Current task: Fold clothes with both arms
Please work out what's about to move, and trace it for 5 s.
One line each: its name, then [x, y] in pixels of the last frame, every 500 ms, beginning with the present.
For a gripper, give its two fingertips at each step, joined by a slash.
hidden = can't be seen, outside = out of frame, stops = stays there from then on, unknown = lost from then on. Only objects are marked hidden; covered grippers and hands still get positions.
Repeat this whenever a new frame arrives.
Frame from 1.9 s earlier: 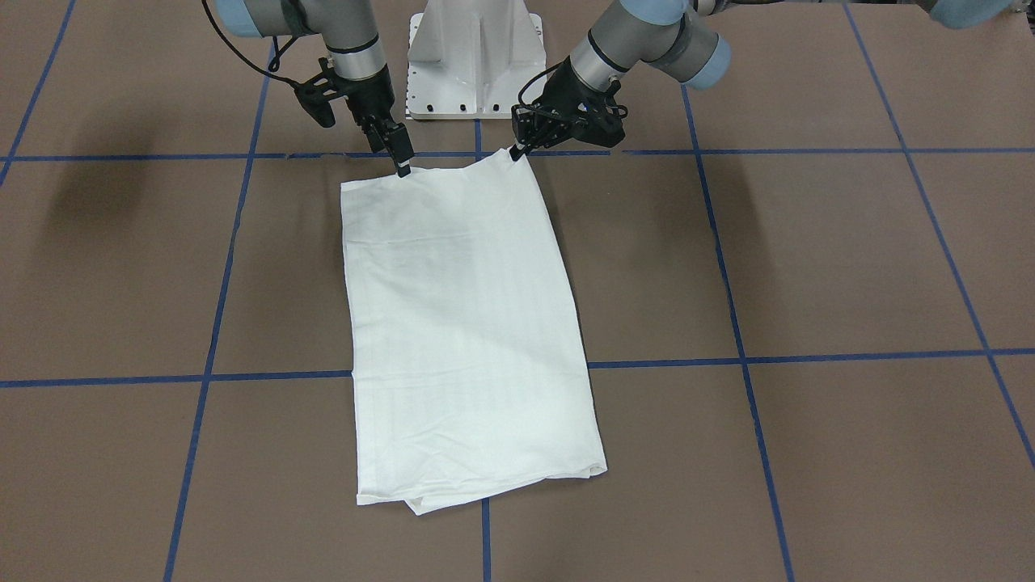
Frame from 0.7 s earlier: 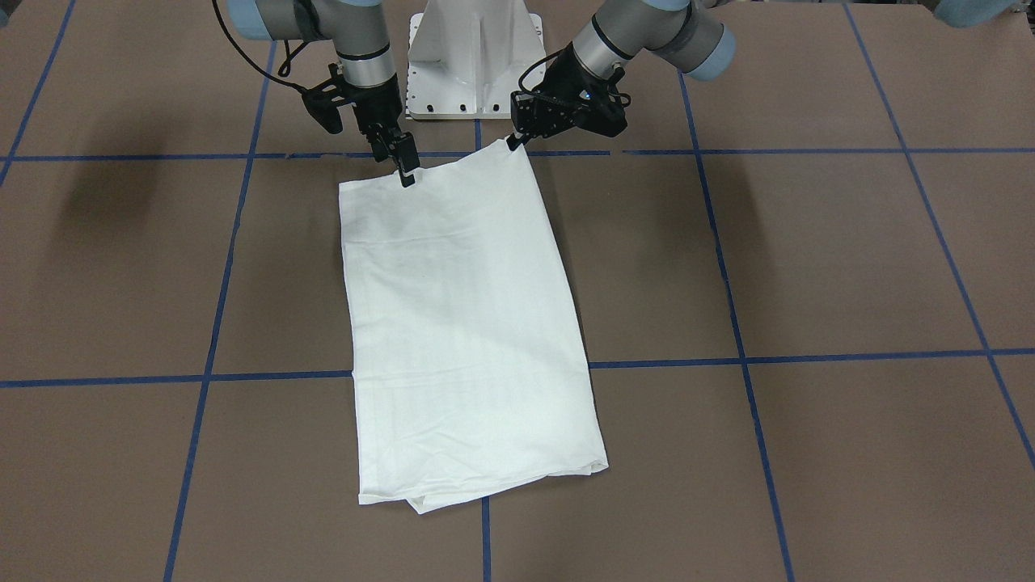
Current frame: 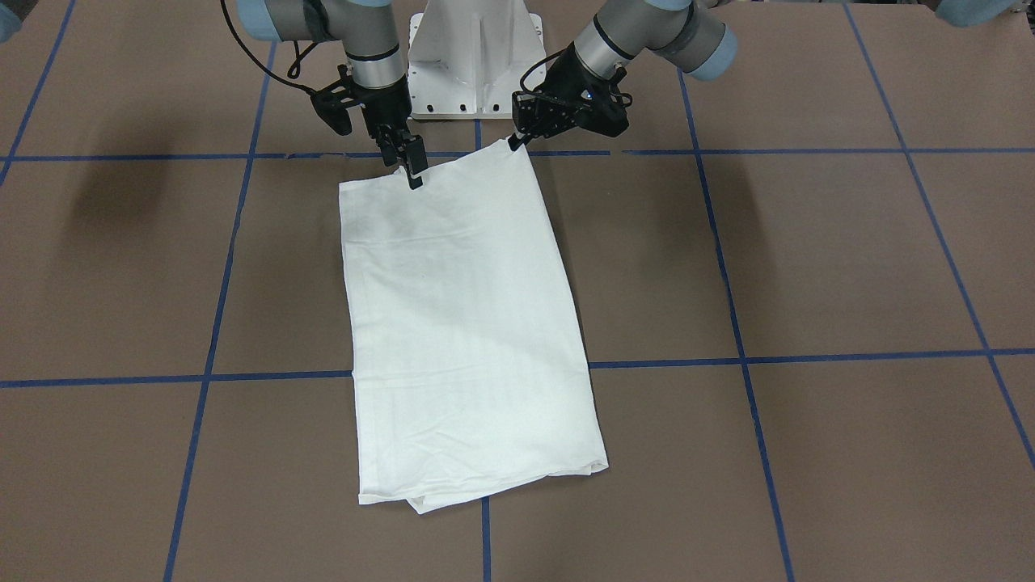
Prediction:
white cloth: [467, 330] [467, 330] [467, 330] [467, 330] [467, 330] [467, 330] [466, 318] [462, 272] [458, 226] [456, 212] [458, 238]
robot's left gripper: [513, 149]/[512, 148] [512, 148]/[511, 148] [512, 148]/[511, 148] [512, 148]/[511, 148] [512, 148]/[511, 148] [512, 148]/[511, 147] [512, 148]/[511, 147] [511, 143]/[511, 143] [514, 82]/[513, 81] [531, 85]/[529, 85] [540, 176]/[539, 176]
robot's right gripper: [416, 189]/[392, 168] [415, 195]/[391, 172] [410, 196]/[385, 172] [412, 197]/[388, 174] [413, 199]/[391, 178] [412, 199]/[393, 180] [406, 189]/[404, 187] [406, 174]/[404, 172] [392, 91]/[391, 90] [385, 92]/[382, 91] [389, 190]/[386, 189]

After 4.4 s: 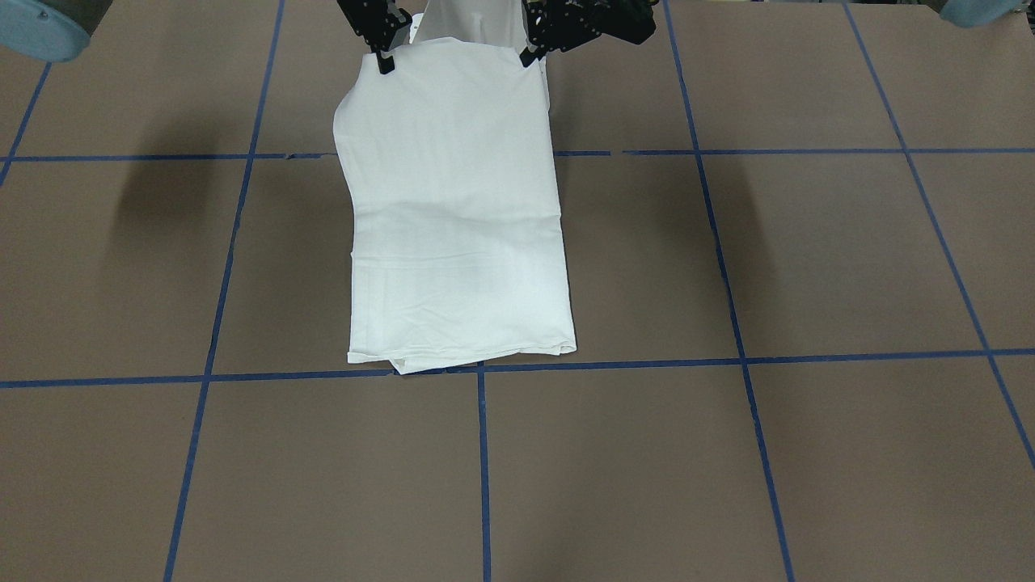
white cloth: [456, 205] [458, 232] [459, 258] [461, 284] [467, 300] [472, 314] stops
robot's left gripper: [527, 68]/[525, 68] [536, 156]/[535, 156] [550, 240]/[549, 240] [560, 285]/[559, 285] [573, 303]/[572, 303] [619, 318]/[579, 317] [662, 322]/[605, 313] stops
robot's right gripper: [387, 76]/[385, 75] [388, 167]/[385, 166] [400, 251]/[397, 250] [405, 293]/[402, 292] [409, 318]/[402, 315] [445, 341]/[400, 323] [486, 361]/[429, 342] [477, 376]/[435, 361] [455, 386]/[422, 374] [429, 384]/[429, 384] [393, 395]/[393, 395]

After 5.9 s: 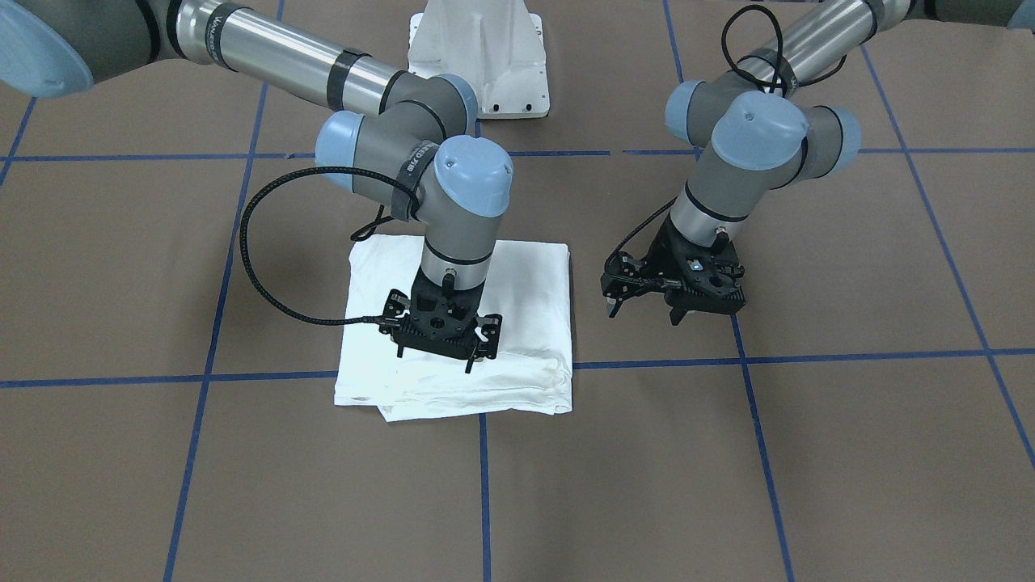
robot's left gripper: [670, 321]/[613, 313] [671, 321]/[614, 314] [671, 321]/[614, 313] [670, 320]/[612, 313] [670, 313]/[612, 304] [732, 282]/[672, 267] [910, 262]/[840, 243] outside/[1012, 185] outside outside outside
robot's right gripper: [464, 368]/[404, 355] [485, 323]/[427, 317] [446, 371]/[387, 366] [405, 421]/[339, 414] [390, 420]/[320, 420] [246, 388]/[162, 403] [21, 328]/outside outside outside stops

